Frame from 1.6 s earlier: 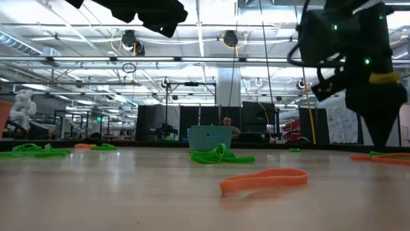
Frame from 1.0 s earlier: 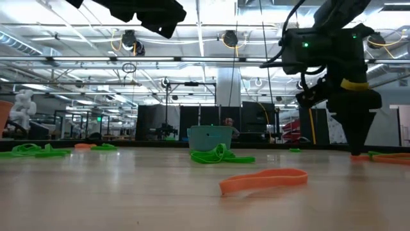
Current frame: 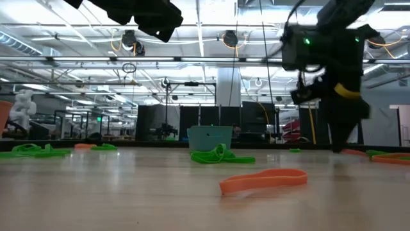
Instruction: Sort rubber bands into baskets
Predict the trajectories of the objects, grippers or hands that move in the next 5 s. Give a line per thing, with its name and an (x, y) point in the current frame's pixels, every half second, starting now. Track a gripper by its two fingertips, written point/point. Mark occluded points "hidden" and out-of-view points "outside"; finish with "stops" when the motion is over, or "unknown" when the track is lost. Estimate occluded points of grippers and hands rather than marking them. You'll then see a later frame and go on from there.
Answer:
orange rubber band: (352, 152) (304, 98) (252, 30) (229, 5) (221, 7) (220, 15) (222, 23) (145, 24) (43, 17) hidden hidden
robot's left gripper: (180, 23)/(164, 11) (188, 30)/(175, 22) (202, 15)/(195, 4) (215, 18)/(209, 5) (217, 10)/outside (223, 6)/outside (223, 4)/(223, 4) (210, 7)/(210, 7) (42, 15)/(42, 15) outside outside
robot's right gripper: (338, 150)/(338, 150) (295, 109)/(295, 109) (236, 1)/(236, 1) outside outside outside outside outside/(228, 2) outside/(233, 12) outside/(234, 4) outside

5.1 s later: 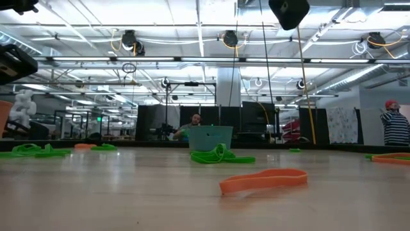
orange rubber band: (263, 181) (263, 181) (263, 181) (264, 180) (265, 180) (237, 85) (214, 64) (210, 67) (208, 71) (213, 77) (213, 78)
robot's left gripper: outside outside (120, 8)/outside (121, 6)/outside (119, 3)/outside (162, 29)/(150, 15) (191, 48)/(181, 34) (199, 62)/(193, 51) (200, 69)/(196, 59) (197, 88)/(191, 79) (199, 85)/(194, 79)
robot's right gripper: outside (260, 33)/(247, 54) (271, 127)/(249, 130) (266, 185)/(245, 176) (279, 192)/(278, 191) (233, 83)/(233, 83) (214, 64)/(214, 64) (209, 69)/(209, 69) stops

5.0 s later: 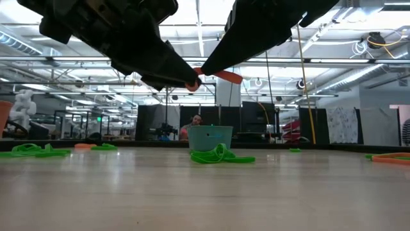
orange rubber band: (213, 78) (187, 77) (77, 86) hidden hidden hidden hidden hidden hidden hidden hidden
orange rubber band: (393, 158) (393, 158) (393, 158) (393, 158) (393, 158) (392, 159) (391, 160) (391, 160) (391, 160) (392, 160) (362, 117)
robot's left gripper: (199, 85)/(194, 79) (195, 83)/(194, 83) (26, 69)/(25, 68) outside outside outside (18, 34)/outside (76, 31)/(60, 21) (80, 34)/(66, 25) (79, 34)/(64, 25) (102, 27)/(91, 20)
robot's right gripper: (208, 71)/(208, 71) (207, 69)/(207, 72) (239, 59)/(237, 69) (304, 110)/(301, 108) (367, 150)/(360, 142) (388, 151)/(386, 148) (386, 157)/(386, 156) (379, 150)/(379, 150) (373, 152)/(373, 152) (389, 167)/(388, 166) (347, 125)/(347, 125)

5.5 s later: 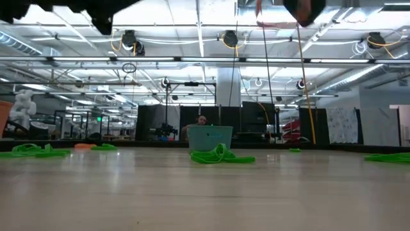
orange rubber band: (282, 10) hidden (215, 1) (215, 4) (211, 3) (206, 6) (146, 11) (61, 21) hidden hidden hidden
robot's left gripper: outside outside outside outside outside outside (193, 4)/(192, 3) outside outside outside (96, 85)/(88, 85)
robot's right gripper: outside outside outside outside outside outside outside outside outside outside outside/(220, 15)

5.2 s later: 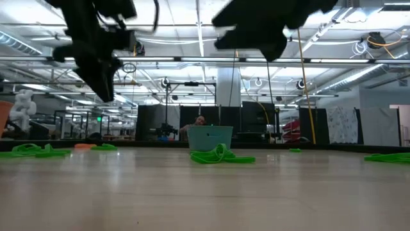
orange rubber band: (85, 146) (85, 146) (85, 146) (85, 146) (85, 146) (87, 144) (104, 138) (120, 69) hidden hidden hidden
robot's left gripper: (111, 100)/(107, 101) (93, 121)/(93, 123) (90, 138)/(90, 140) (91, 139)/(91, 141) (92, 144)/(91, 146) (83, 148)/(82, 149) (100, 133)/(100, 133) (116, 69)/(116, 69) (47, 49)/(47, 49) outside outside
robot's right gripper: (217, 26)/(218, 46) (219, 40)/(219, 56) (220, 42)/(220, 57) (220, 43)/(221, 58) (227, 39)/(225, 56) (230, 38)/(227, 56) (230, 38)/(227, 56) (226, 30)/(223, 49) (224, 25)/(221, 45) (224, 25)/(221, 45) (221, 21)/(219, 42)

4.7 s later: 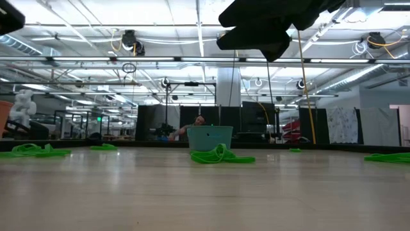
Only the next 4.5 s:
green rubber band: (208, 155) (208, 155) (208, 155) (208, 155) (208, 155) (208, 155) (209, 155) (188, 97) (148, 25) (83, 8)
robot's left gripper: outside outside outside (95, 44)/(69, 36) (198, 132)/(188, 136) (204, 162)/(193, 166) (196, 165)/(193, 166) (200, 113)/(200, 113) (144, 4)/(144, 4) outside
robot's right gripper: (223, 25)/(221, 45) (220, 18)/(218, 40) (221, 21)/(219, 42) (228, 29)/(226, 49) (261, 58)/(258, 74) (266, 65)/(262, 79) (263, 63)/(260, 77) (262, 62)/(259, 76) (262, 62)/(259, 77) (255, 52)/(253, 68)

